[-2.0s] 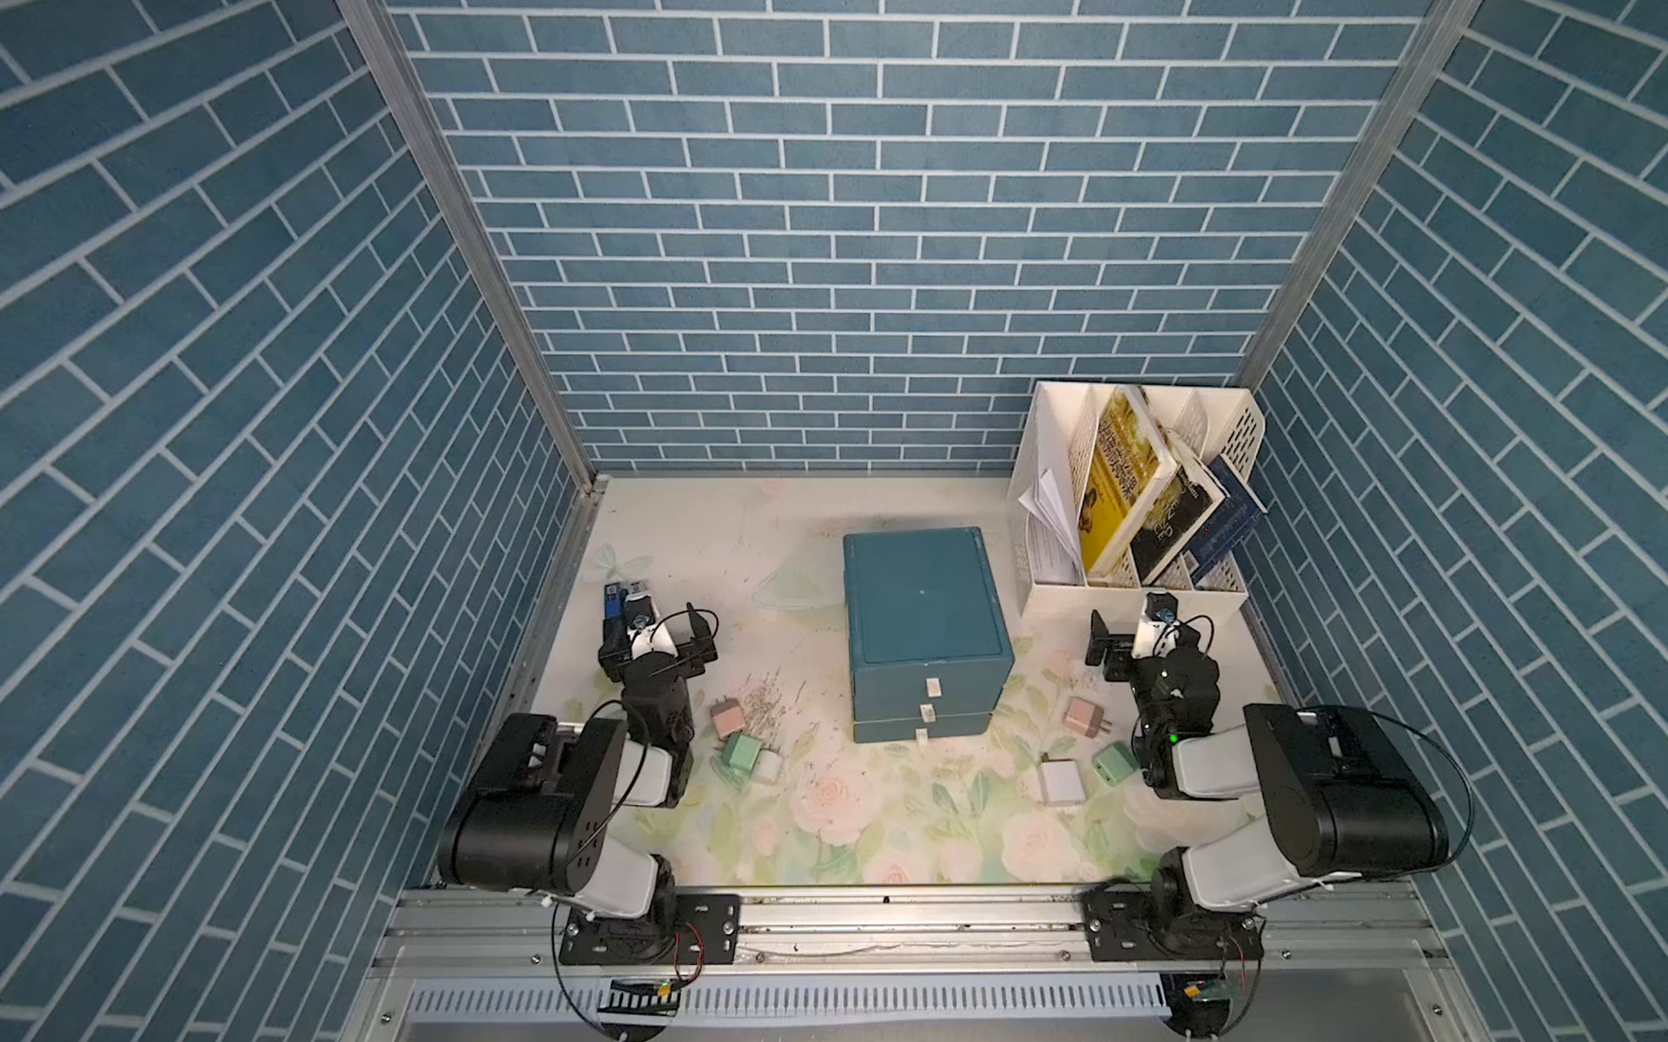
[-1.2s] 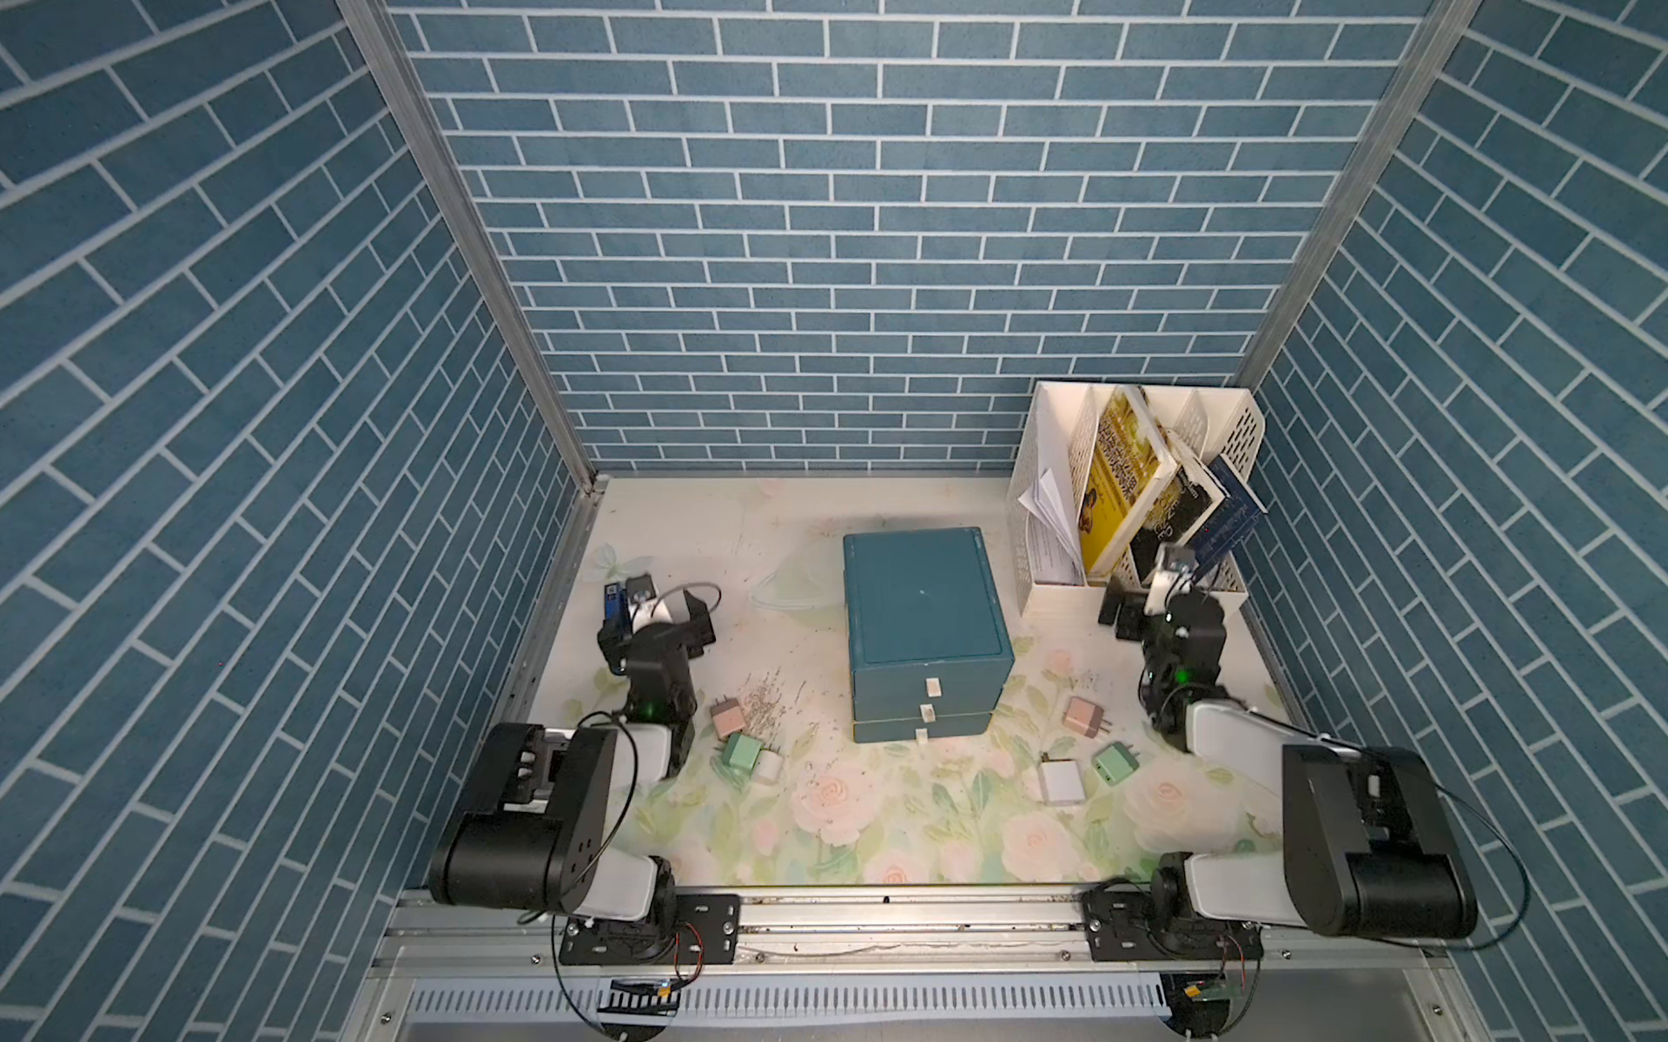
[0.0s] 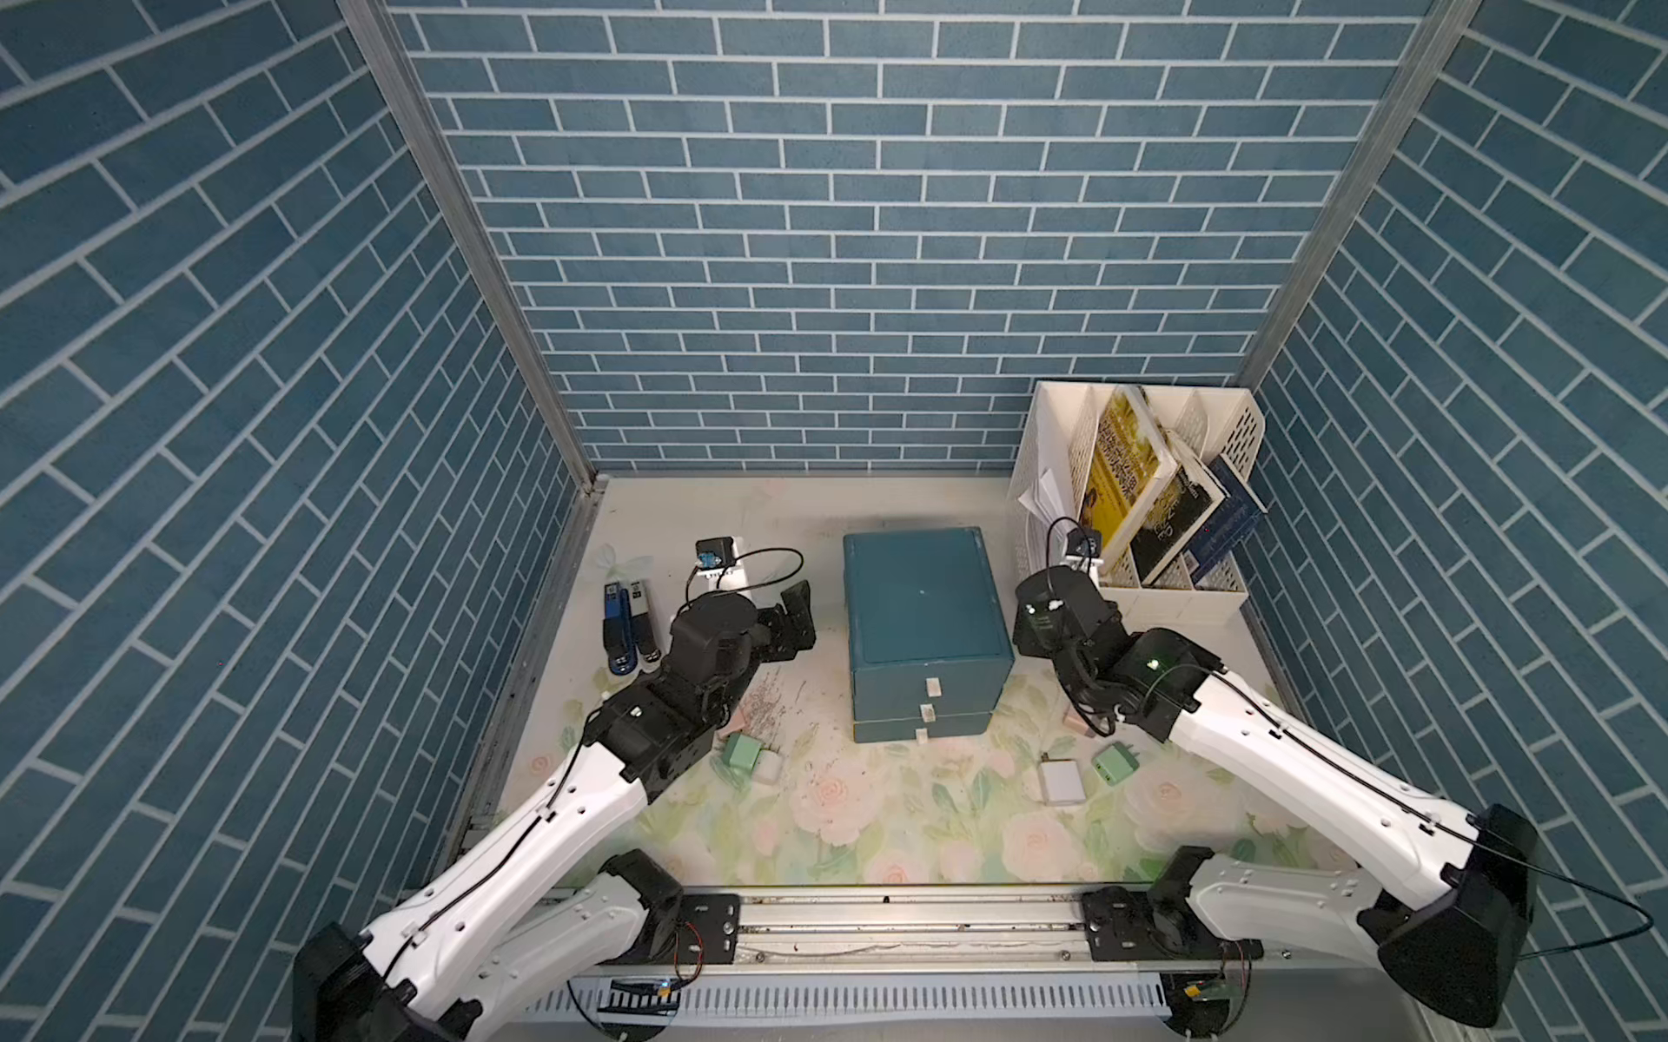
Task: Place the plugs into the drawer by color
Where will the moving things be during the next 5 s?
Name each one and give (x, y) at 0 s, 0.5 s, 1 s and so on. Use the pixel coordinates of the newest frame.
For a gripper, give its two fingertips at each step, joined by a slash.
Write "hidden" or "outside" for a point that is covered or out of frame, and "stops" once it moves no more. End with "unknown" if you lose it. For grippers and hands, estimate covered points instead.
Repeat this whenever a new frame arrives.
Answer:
robot's left gripper: (744, 593)/(807, 586) (820, 582)/(870, 579) (829, 608)/(877, 607) (836, 621)/(876, 622) (838, 602)/(868, 600) (835, 592)/(863, 590) (832, 593)/(866, 590) (819, 577)/(865, 573) (809, 600)/(857, 597) stops
robot's right gripper: (1027, 597)/(1078, 603) (901, 689)/(950, 679) (927, 680)/(964, 681) (920, 666)/(922, 666) (905, 668)/(908, 667) (902, 737)/(905, 736) (903, 747)/(944, 735) (1065, 665)/(1128, 684) (1080, 697)/(1126, 716) (1069, 696)/(1103, 709) (1072, 711)/(1090, 717)

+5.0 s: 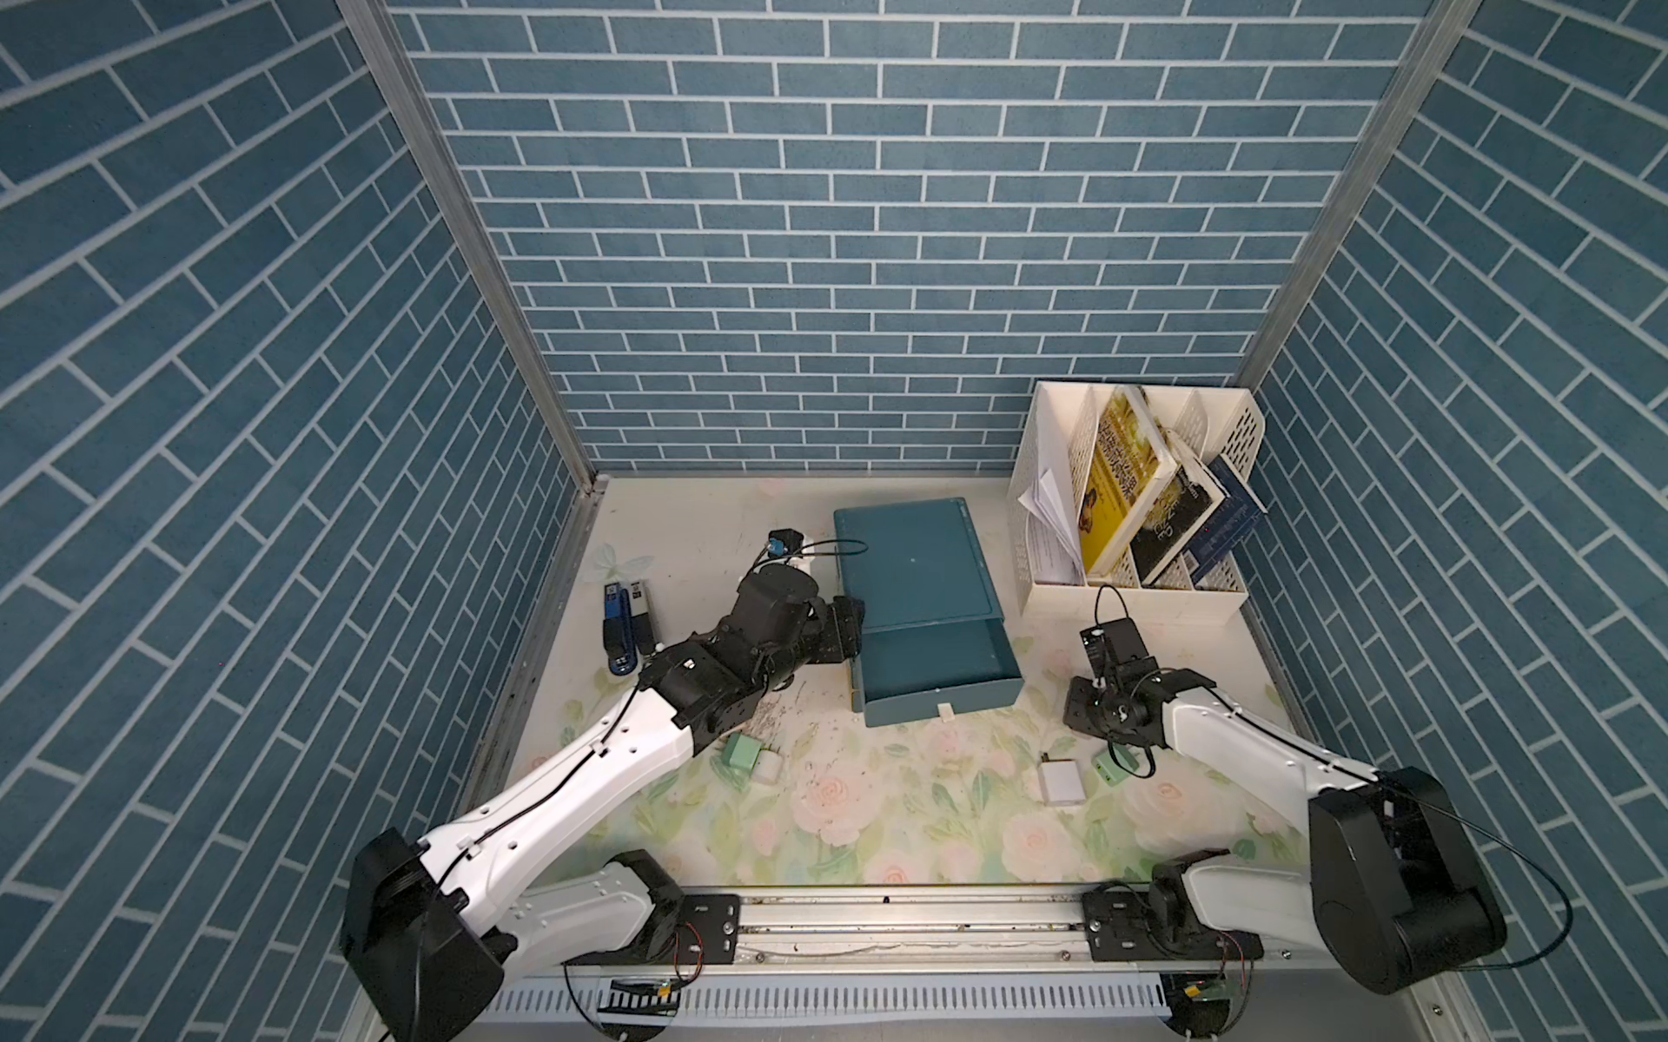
pink plug: hidden (967, 617) hidden (970, 664) (970, 664) (961, 669) (950, 675) stops
pink plug: hidden hidden hidden hidden (730, 716) hidden hidden hidden hidden hidden (871, 633)
robot's left gripper: (814, 609)/(863, 606) (822, 605)/(871, 602) (823, 604)/(872, 601) (822, 603)/(873, 600) (775, 585)/(833, 575) (704, 683)/(762, 660) (711, 694)/(763, 671) (701, 721)/(749, 699) (712, 716)/(739, 704) (730, 581)/(761, 570) (851, 625)/(882, 628)
robot's right gripper: (1073, 712)/(1092, 717) (990, 582)/(1010, 581) (945, 630)/(966, 626) (945, 629)/(1011, 622) (950, 598)/(1009, 600) (918, 621)/(971, 619) (950, 623)/(1006, 622) (996, 632)/(1050, 635) (1006, 634)/(1050, 637) (1021, 633)/(1063, 638) (1048, 625)/(1090, 633)

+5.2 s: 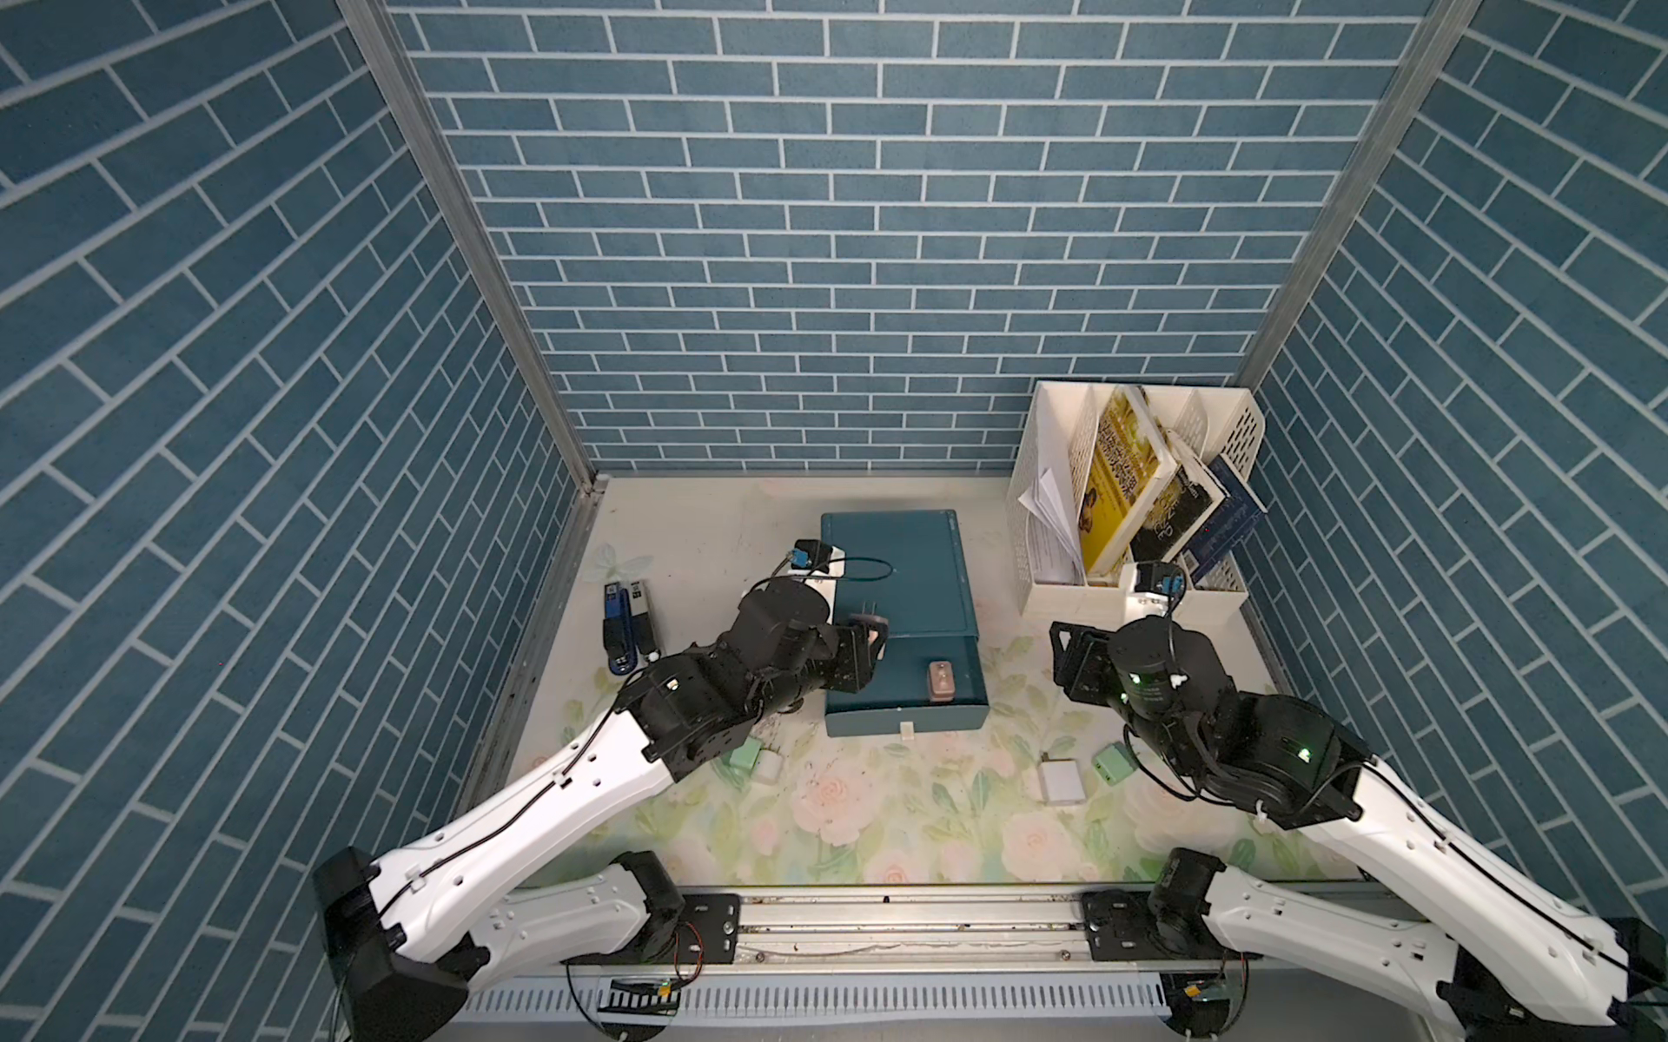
pink plug: (871, 633) (871, 657) (884, 696) (883, 682) (881, 649) hidden hidden hidden hidden hidden hidden
robot's left gripper: (854, 627)/(885, 630) (847, 632)/(891, 638) (810, 572)/(867, 572) (805, 596)/(847, 594) (821, 590)/(847, 590) (820, 587)/(847, 587) (822, 581)/(848, 581) stops
robot's right gripper: (1053, 626)/(1095, 634) (1033, 628)/(1085, 634) (909, 748)/(953, 720) (896, 740)/(924, 730) (886, 675)/(911, 671) (880, 676)/(923, 670) (911, 728)/(958, 724) (900, 698)/(929, 698) (891, 698)/(912, 699) (901, 688)/(902, 688) (885, 723)/(886, 723)

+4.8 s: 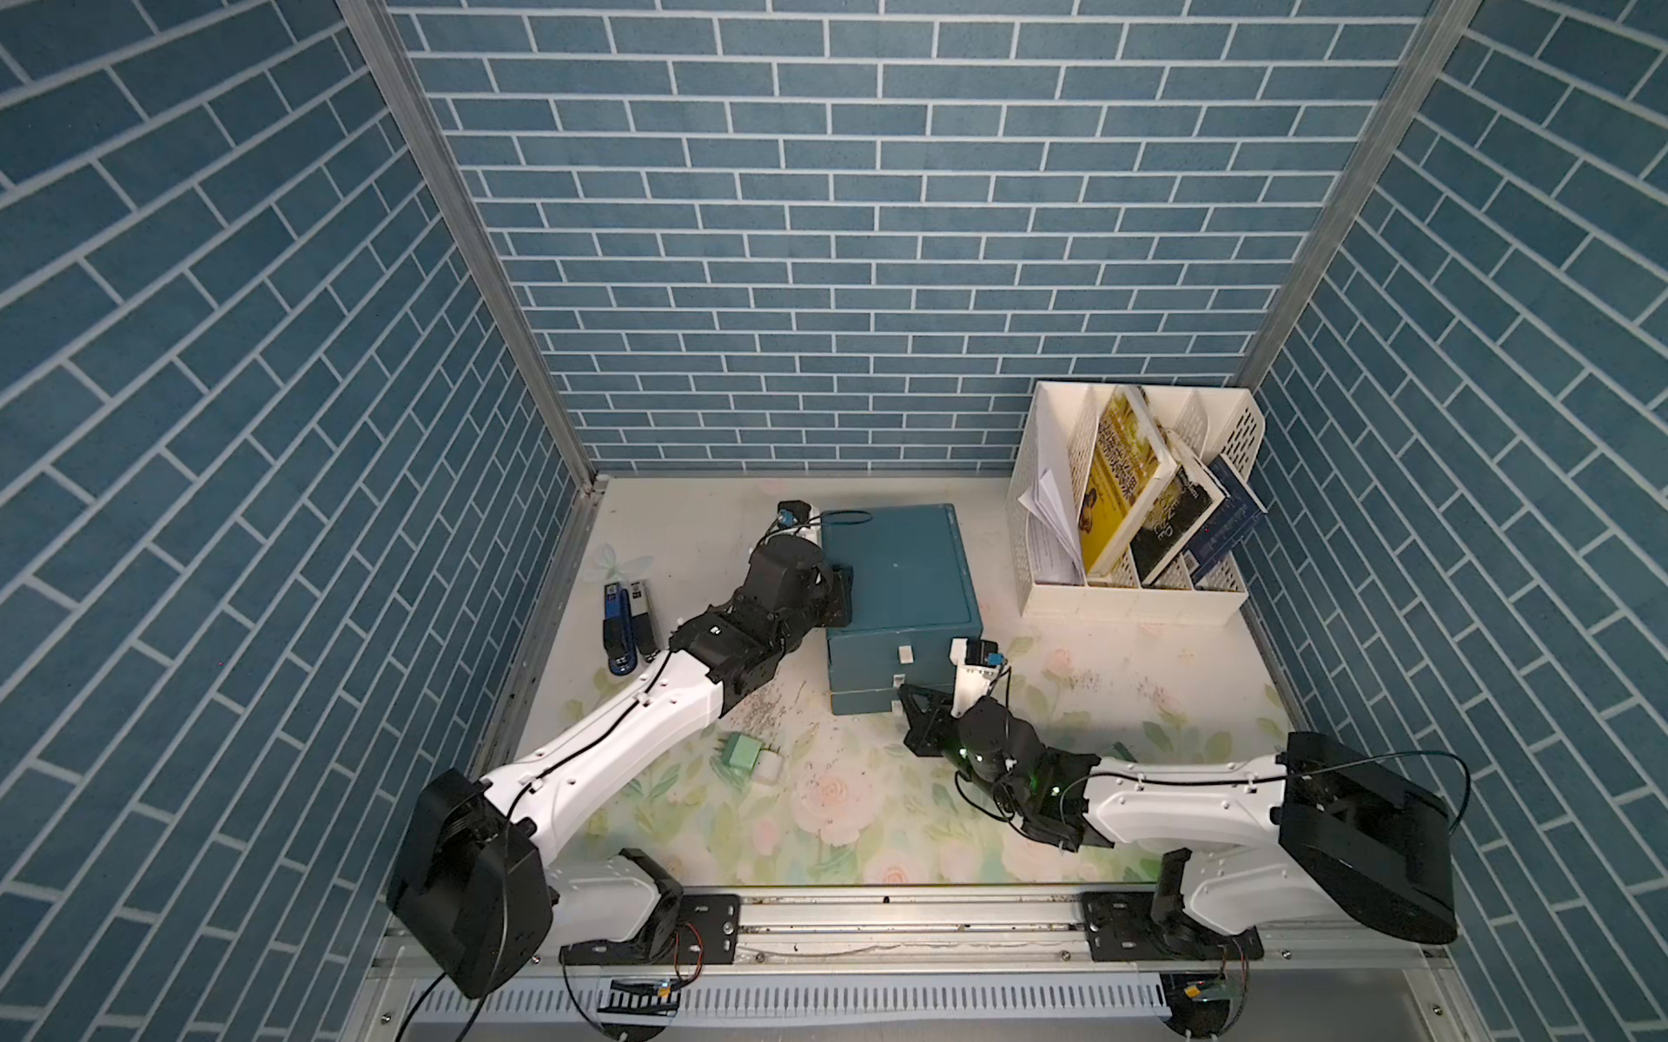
robot's left gripper: (823, 574)/(851, 573) (822, 568)/(851, 567) (821, 568)/(850, 567) (821, 566)/(849, 565) (818, 565)/(848, 564) (821, 560)/(850, 558) (825, 562)/(852, 559) (817, 569)/(852, 565) (802, 583)/(840, 579) (798, 598)/(836, 594) (785, 596)/(824, 591)
robot's right gripper: (900, 691)/(900, 691) (884, 729)/(908, 727) (892, 692)/(915, 696) (894, 684)/(905, 686) (895, 704)/(896, 704) (907, 758)/(908, 758) (915, 770)/(916, 770) (1013, 688)/(1069, 706) (1111, 738)/(1149, 770) (1096, 745)/(1123, 768) (1017, 660)/(1047, 667)

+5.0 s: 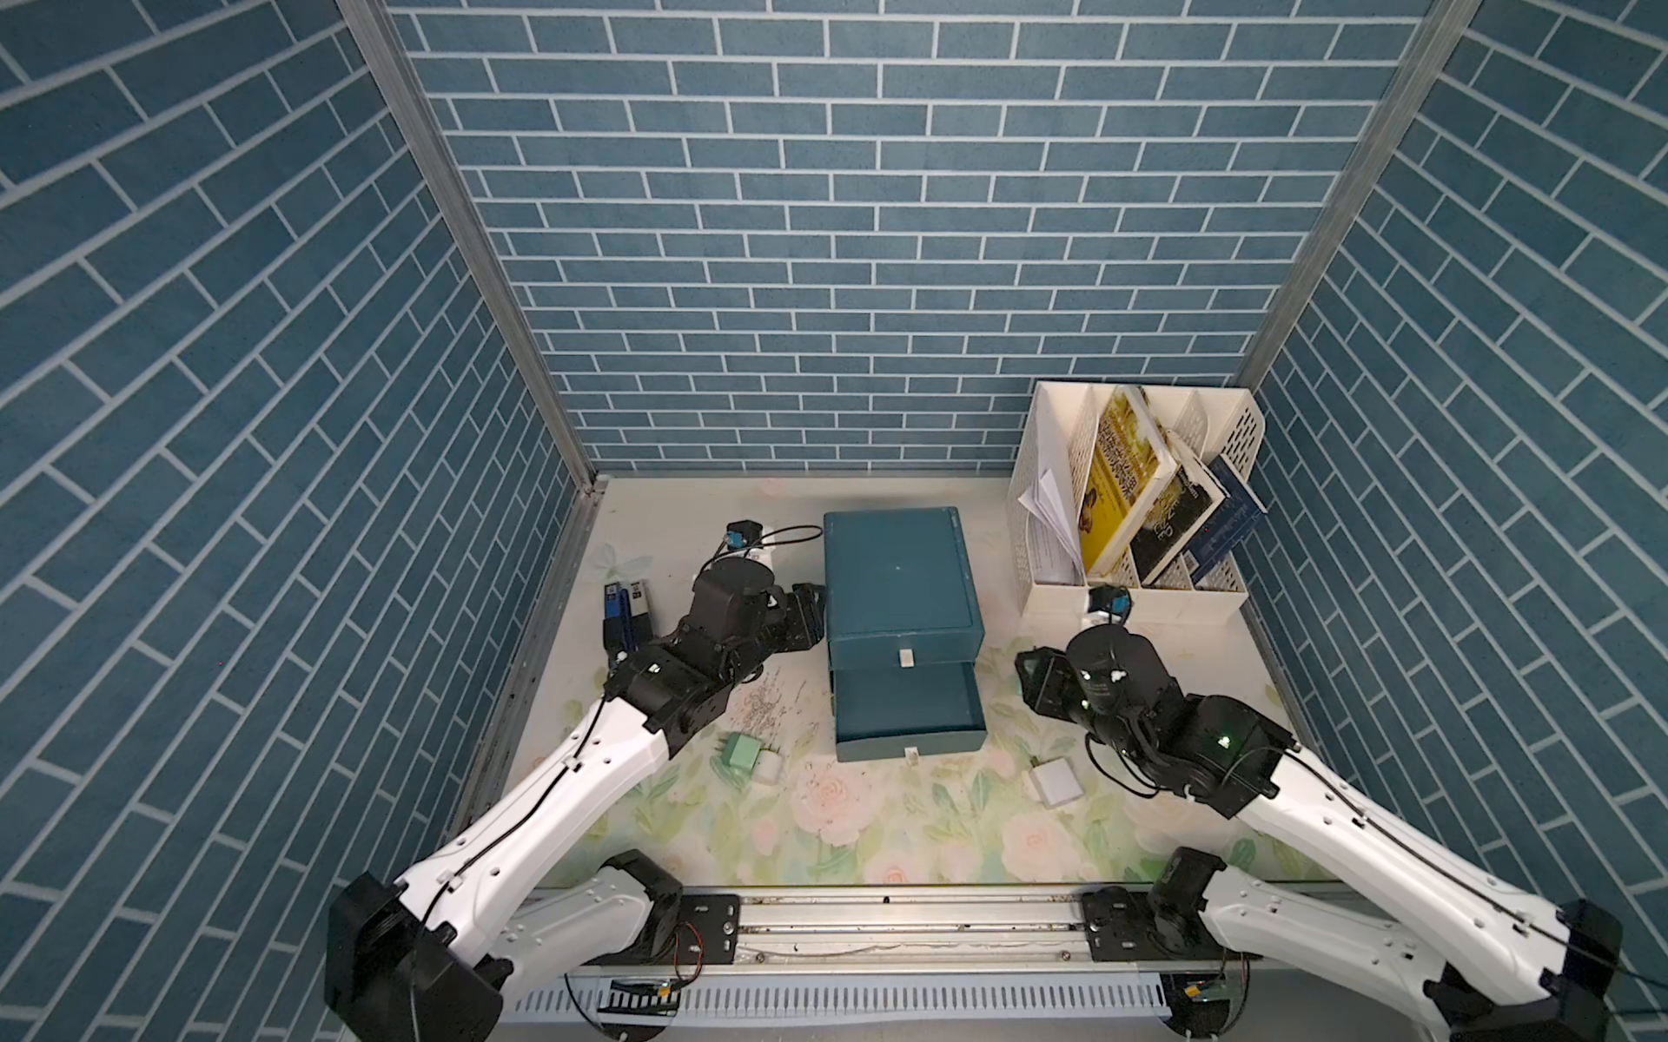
green plug: (740, 755) (740, 755) (740, 755) (740, 755) hidden hidden hidden hidden hidden (886, 662) (886, 696)
white plug: (766, 766) (766, 766) (766, 766) (766, 766) (772, 767) (785, 771) (797, 774) (807, 777) stops
robot's left gripper: (785, 596)/(824, 591) (764, 610)/(806, 603) (733, 650)/(781, 639) (713, 730)/(769, 706) (711, 758)/(763, 730) (725, 754)/(762, 731) (720, 749)/(766, 719) (733, 762)/(772, 734) (730, 750)/(757, 731) (782, 616)/(813, 606) (866, 658)/(908, 665)
robot's right gripper: (1017, 660)/(1047, 667) (998, 693)/(1031, 694) (937, 671)/(972, 669) (936, 665)/(987, 660) (967, 673)/(1007, 672) (979, 670)/(1009, 671) (984, 670)/(1015, 671) (984, 671)/(1014, 671) (995, 680)/(1023, 681) (1005, 694)/(1033, 696) (1002, 693)/(1041, 696)

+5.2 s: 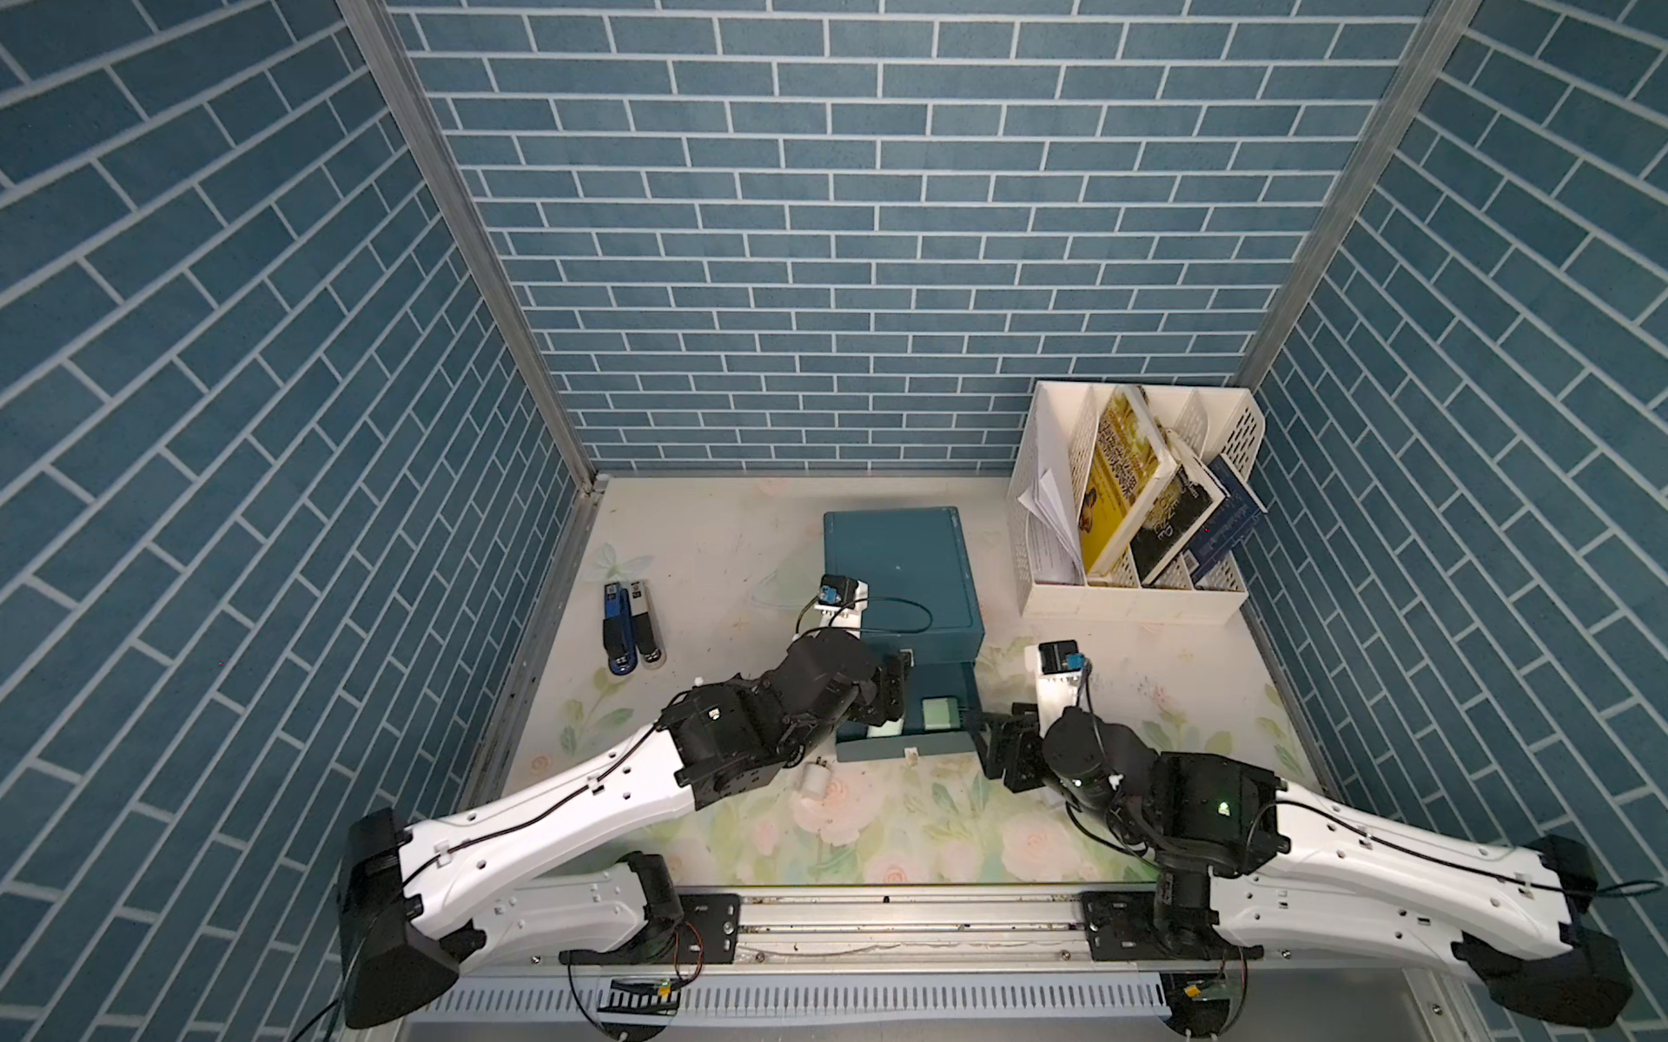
robot's left gripper: (854, 649)/(909, 658) (793, 570)/(852, 566) (818, 590)/(854, 588) (827, 585)/(854, 585) stops
robot's right gripper: (965, 718)/(1010, 710) (914, 799)/(964, 775) (917, 760)/(945, 756) (911, 702)/(932, 702) (885, 677)/(939, 677) (882, 678)/(939, 677) (921, 722)/(963, 728) (904, 715)/(929, 722) (897, 710)/(912, 717) (898, 703)/(913, 710) (908, 699)/(910, 699)

